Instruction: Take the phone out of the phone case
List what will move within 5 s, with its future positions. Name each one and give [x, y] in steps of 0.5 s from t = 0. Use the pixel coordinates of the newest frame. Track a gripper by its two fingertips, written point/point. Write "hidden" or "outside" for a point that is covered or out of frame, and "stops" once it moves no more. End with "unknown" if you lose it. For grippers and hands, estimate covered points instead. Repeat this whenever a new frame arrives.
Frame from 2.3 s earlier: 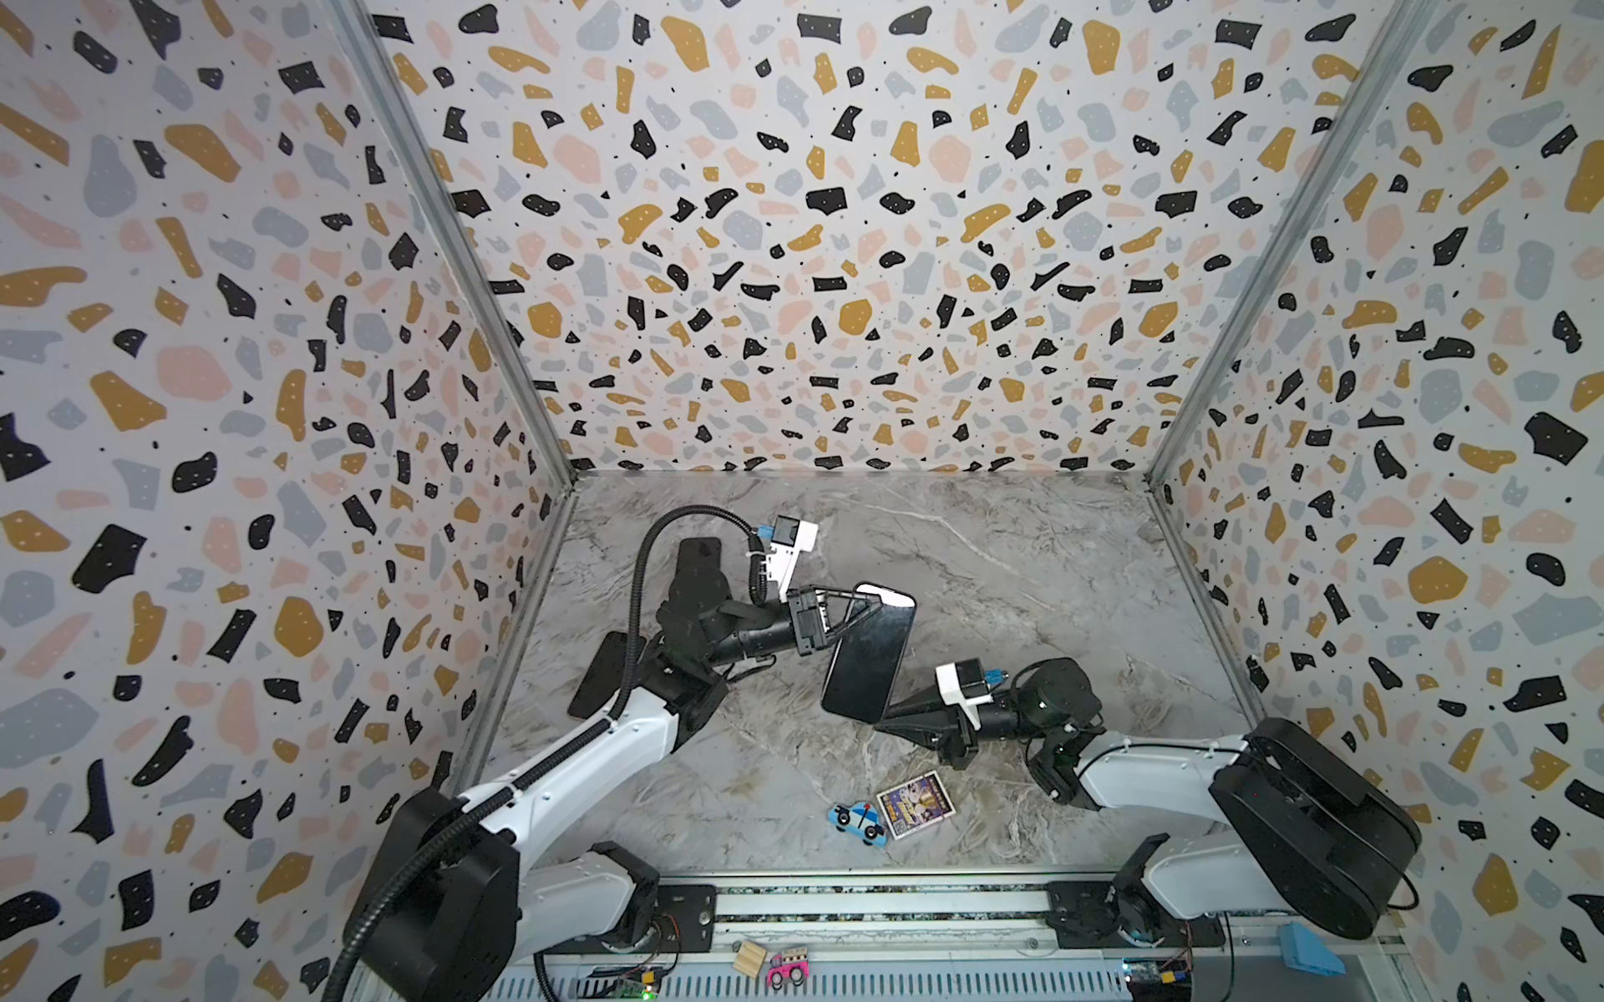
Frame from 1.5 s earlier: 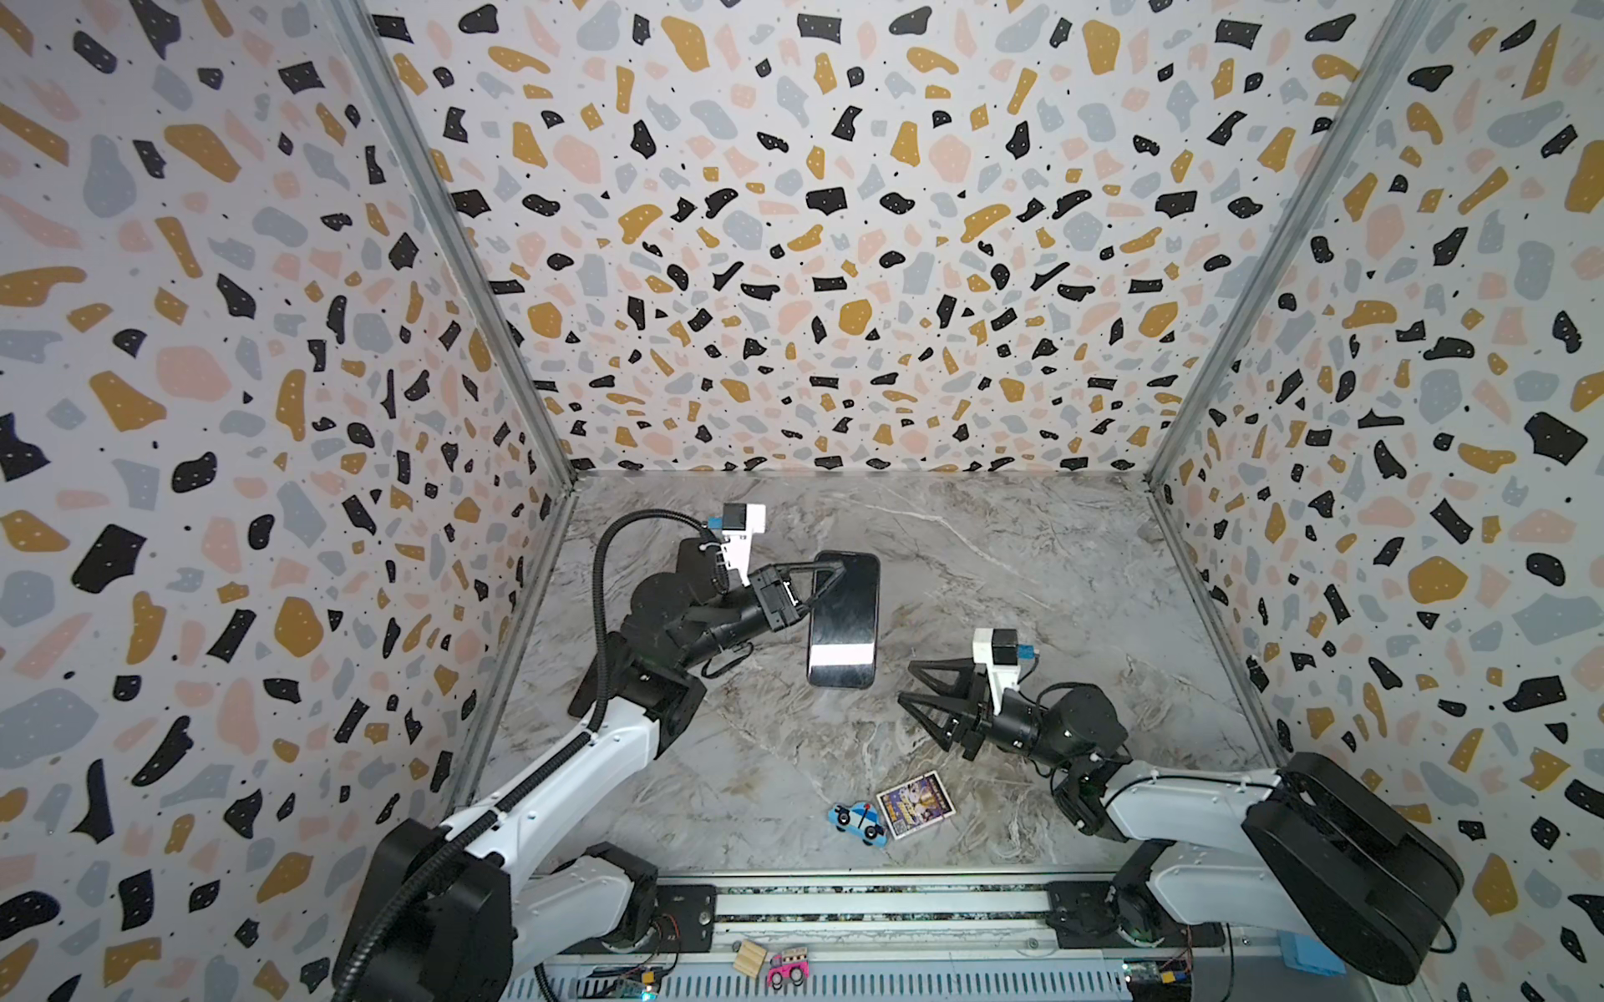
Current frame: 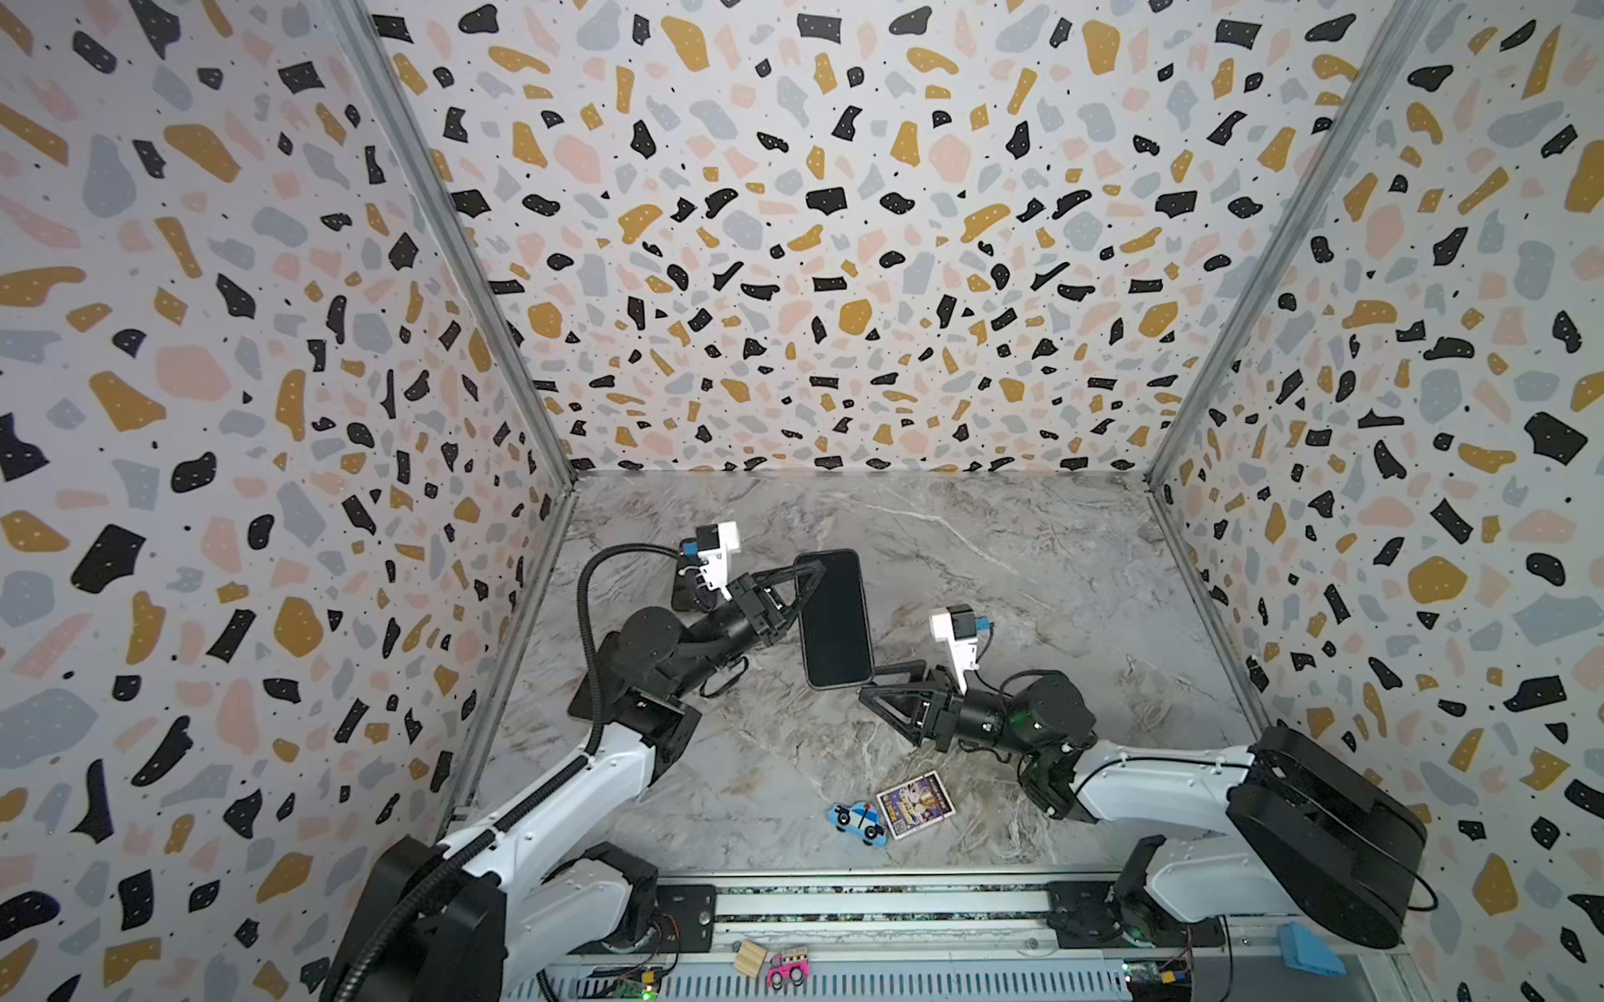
black smartphone: [835, 619] [832, 616] [832, 614] [835, 611] [840, 619] [846, 631] [855, 644] [863, 654] [868, 657] stops
black phone case: [835, 619] [832, 616] [832, 614] [835, 611] [840, 619] [847, 632] [857, 645] [865, 657] stops
robot's left gripper: [822, 569]/[822, 567] [821, 568]/[821, 566] [821, 567]/[821, 565] [822, 567]/[822, 565] [828, 574]/[827, 572] [835, 587]/[835, 585] [847, 606]/[849, 600] [851, 618]/[859, 604] [831, 620]/[851, 605] [809, 599]/[842, 593] [828, 608]/[879, 646]
robot's right gripper: [861, 693]/[859, 676] [860, 685]/[859, 670] [862, 683]/[859, 669] [863, 678]/[859, 666] [865, 668]/[862, 662] [870, 669]/[869, 668] [881, 678]/[881, 679] [887, 685]/[887, 685] stops

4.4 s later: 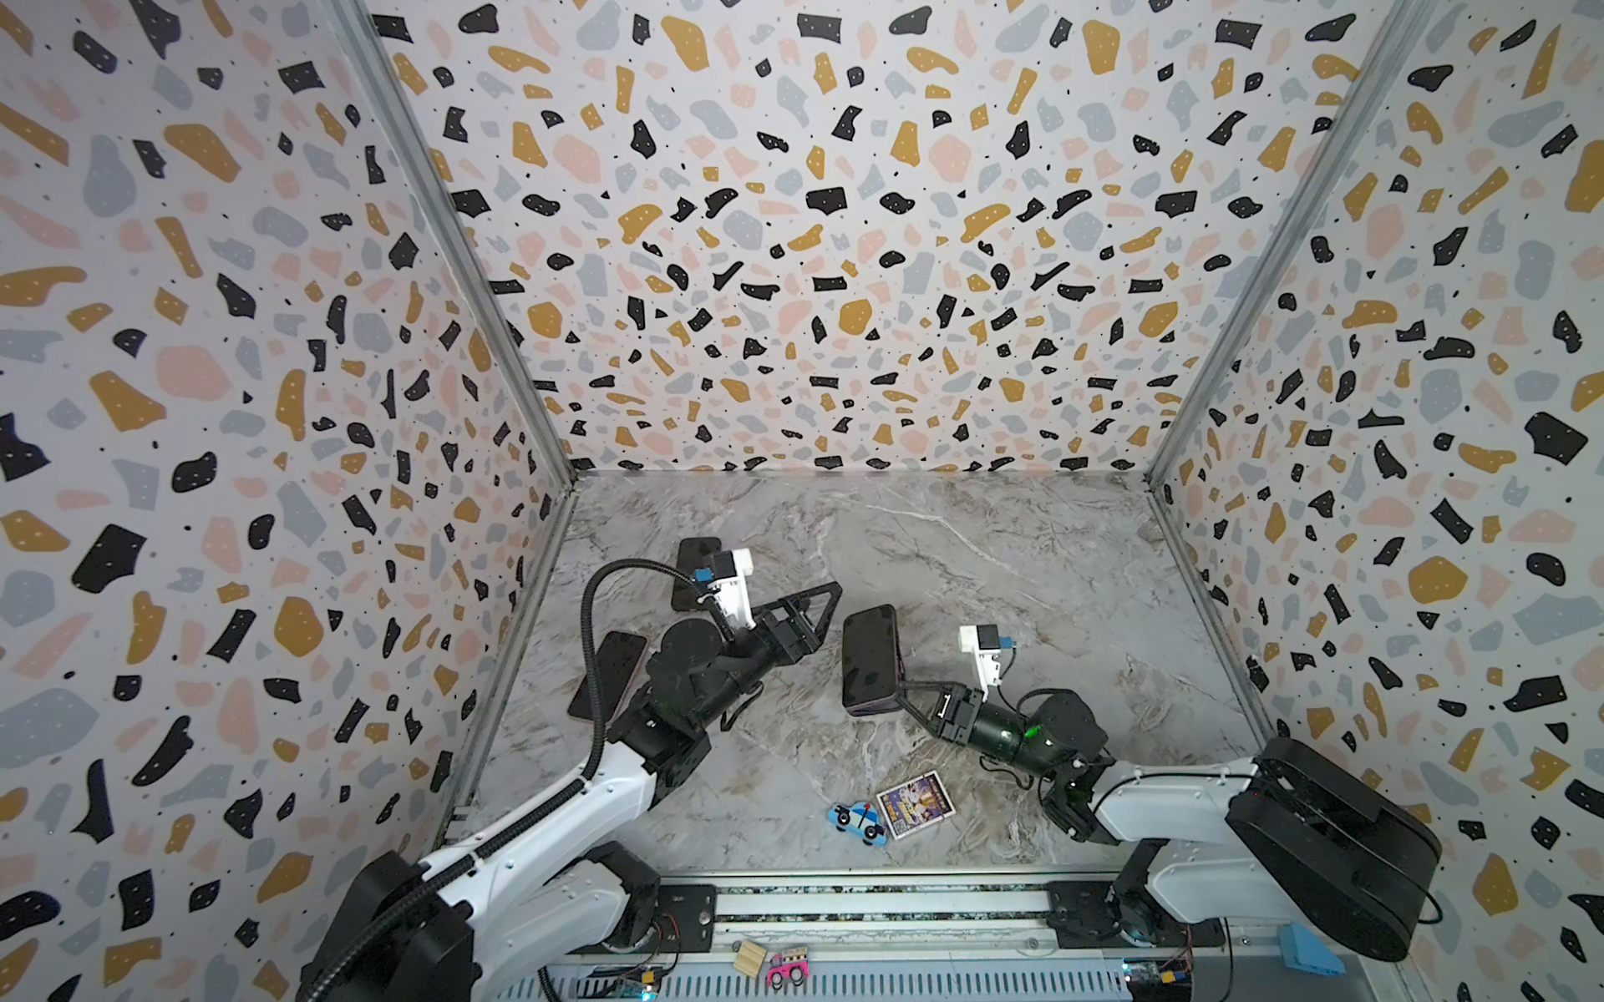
black smartphone: [870, 659] [874, 663] [876, 667] [877, 671] [876, 677] [873, 682] [863, 688] [845, 694] [836, 696] [827, 698] [817, 701]
black phone case: [872, 661] [874, 663] [876, 667] [877, 671] [877, 677] [876, 682] [866, 687] [853, 691] [855, 687] stops
robot's left gripper: [809, 599]/[839, 590] [820, 597]/[870, 625] [859, 649]/[900, 710] [860, 654]/[895, 703] [867, 663]/[887, 692] [881, 682]/[885, 687] [862, 681]/[867, 686] [830, 684]/[835, 689] [810, 688]/[814, 693] stops
robot's right gripper: [891, 684]/[891, 685] [892, 686]/[892, 686] [892, 686]/[892, 687] [892, 689]/[892, 690] [892, 689]/[892, 690] [891, 691]/[891, 691] [882, 696]/[882, 696] [867, 704]/[868, 705] [862, 714]/[863, 716] [874, 709]/[875, 711] [890, 696]/[892, 698]

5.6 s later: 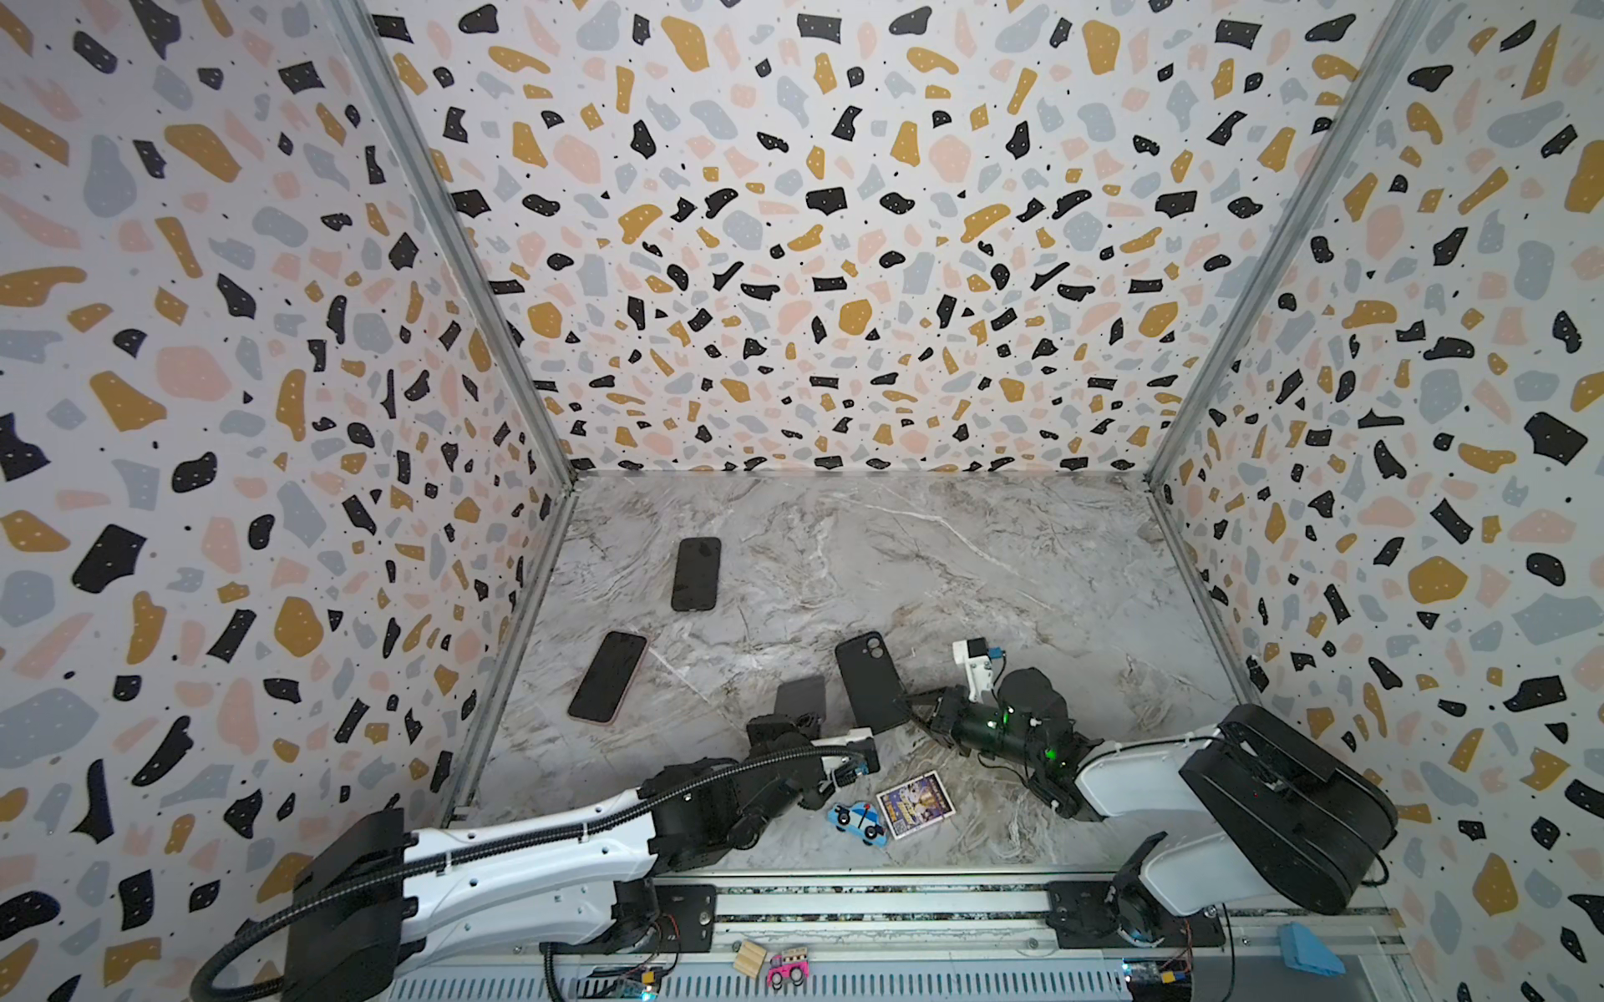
black smartphone: [799, 716] [785, 721] [783, 717] [782, 713] [782, 711] [782, 711] [780, 711] [777, 709] [773, 709] [757, 712] [739, 716]
black phone case: [872, 681] [860, 696] [854, 701] [849, 705] [845, 707] [843, 709] [826, 705] [829, 706] [825, 708] [806, 713] [789, 719]
robot's left gripper: [814, 715]/[815, 721] [802, 729]/[802, 734] [800, 720]/[801, 742] [794, 730]/[793, 757] [793, 722]/[792, 766] [775, 644]/[817, 703] [736, 612]/[813, 646] [724, 626]/[801, 653] stops
robot's right gripper: [897, 702]/[898, 705] [884, 715]/[886, 717] [873, 723]/[875, 726] [873, 723]/[875, 725] [870, 727]/[872, 729] [868, 731]/[871, 733] [842, 727]/[846, 729] [846, 730]/[850, 732] [848, 729]/[852, 731] [810, 745]/[814, 747] [803, 746]/[808, 749]

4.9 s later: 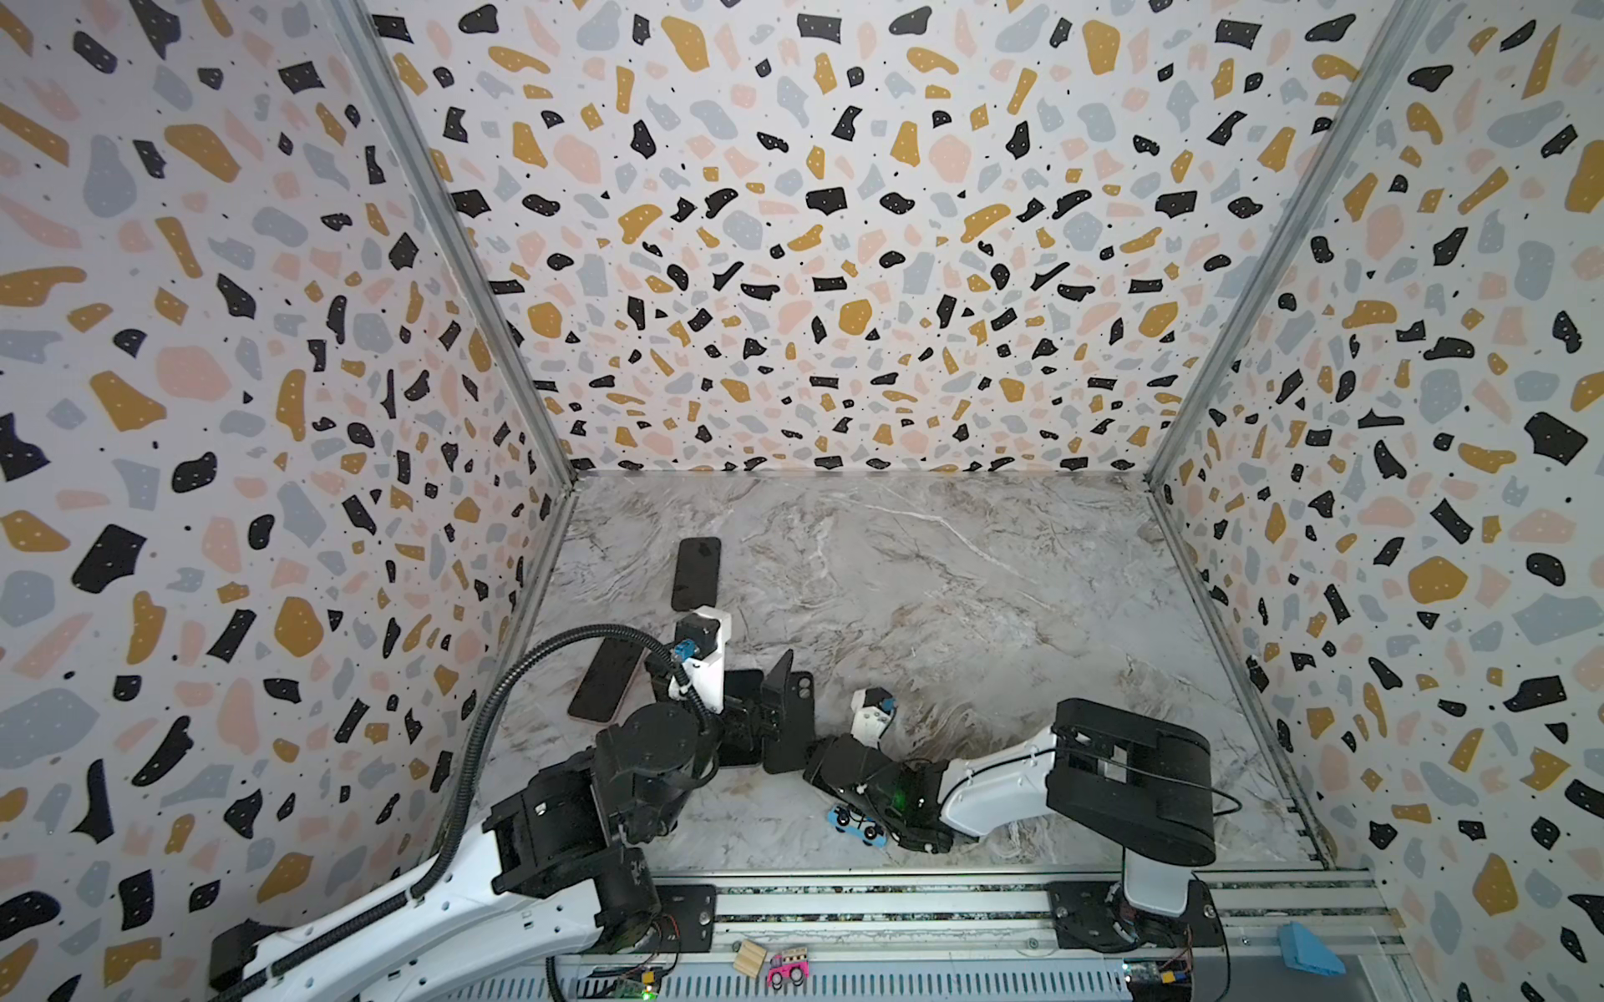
robot's left gripper: [713, 630]/[791, 653] [712, 633]/[790, 655] [714, 634]/[792, 655] [694, 614]/[776, 616] [672, 597]/[745, 601] [673, 581]/[737, 583] [670, 590]/[728, 591] [672, 586]/[729, 586] [672, 577]/[728, 576] stops
robot's right gripper: [804, 747]/[808, 749] [797, 743]/[810, 749] [785, 724]/[827, 740] [811, 710]/[859, 718] [864, 721]/[916, 691] [916, 745]/[962, 693] [898, 764]/[944, 709] [891, 761]/[937, 707] [894, 759]/[940, 706] stops

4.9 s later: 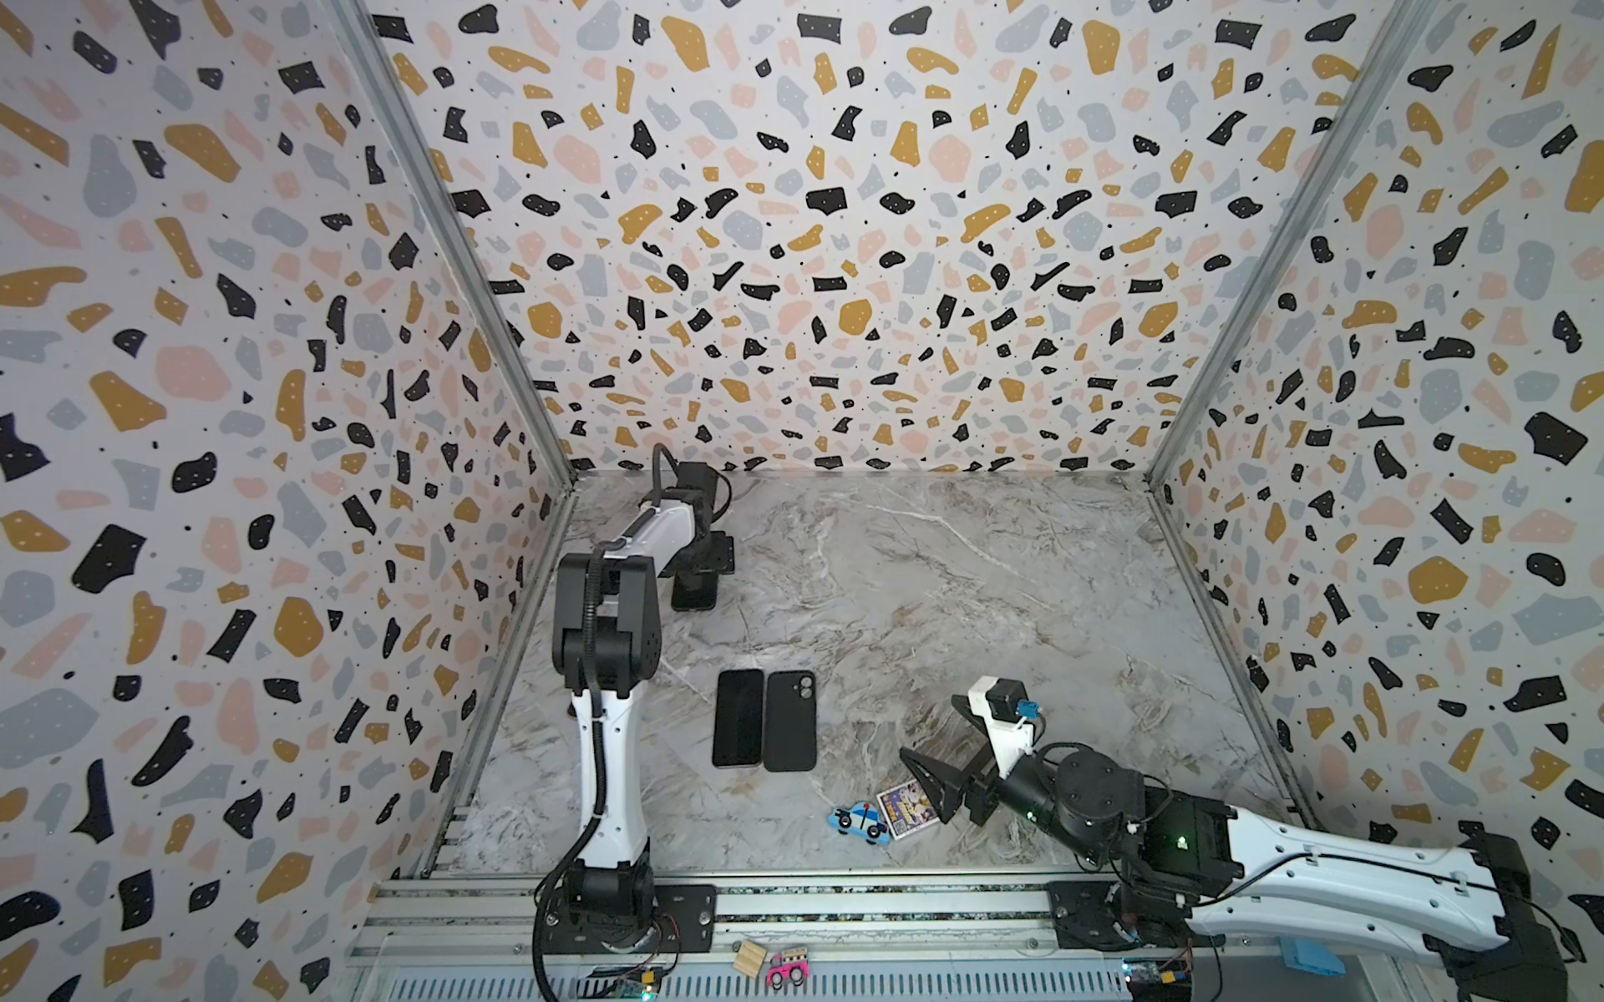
black smartphone with dark case: [697, 574] [697, 574] [701, 577] [704, 579] [721, 578] [756, 569] [793, 575] [820, 592] [830, 603] stops
robot's left gripper: [677, 571]/[723, 570] [682, 573]/[725, 570] [679, 574]/[726, 569] [685, 575]/[725, 571] [705, 588]/[743, 575] [729, 574]/[762, 552] [788, 580]/[818, 558] [806, 599]/[835, 577] [817, 613]/[846, 592] stops
robot's right gripper: [902, 753]/[950, 702] [902, 753]/[950, 703] [903, 751]/[951, 702] [911, 738]/[960, 696] [913, 709]/[950, 676] [880, 692]/[909, 664] [847, 666]/[875, 643] [841, 647]/[872, 631] [837, 636]/[861, 627] stops

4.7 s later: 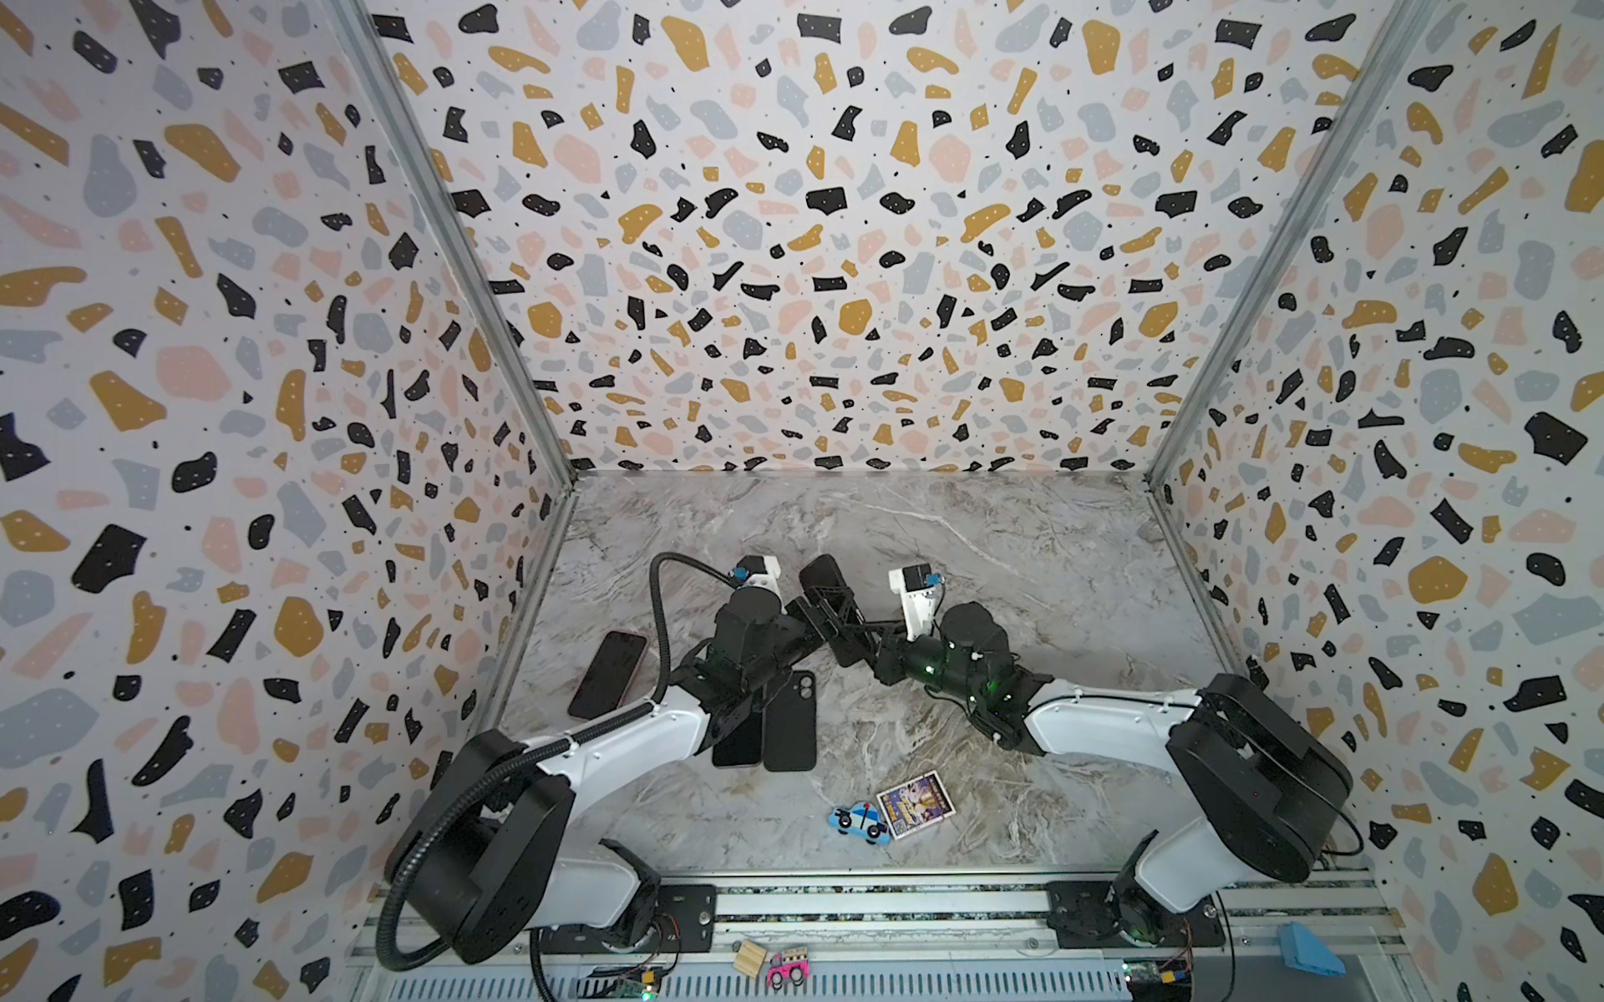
black smartphone with dark case: [835, 609] [842, 611] [875, 593] [894, 598] [895, 615] [895, 622] [895, 626] [886, 617] [876, 607] [870, 601] [865, 594]
robot's left gripper: [822, 618]/[851, 596] [819, 619]/[857, 597] [841, 603]/[874, 613] [872, 604]/[892, 628] [878, 600]/[886, 621] [887, 604]/[888, 618] [892, 612]/[893, 617] [891, 617]/[891, 619] [856, 583]/[856, 586] stops
robot's right gripper: [845, 630]/[851, 628] [852, 631]/[856, 630] [900, 604]/[902, 603] [914, 621]/[915, 619] [919, 639]/[920, 636] [919, 641]/[920, 638] [919, 645]/[920, 641] [920, 649]/[920, 646] [941, 668]/[942, 636] [932, 704]/[929, 658] [917, 681]/[914, 652]

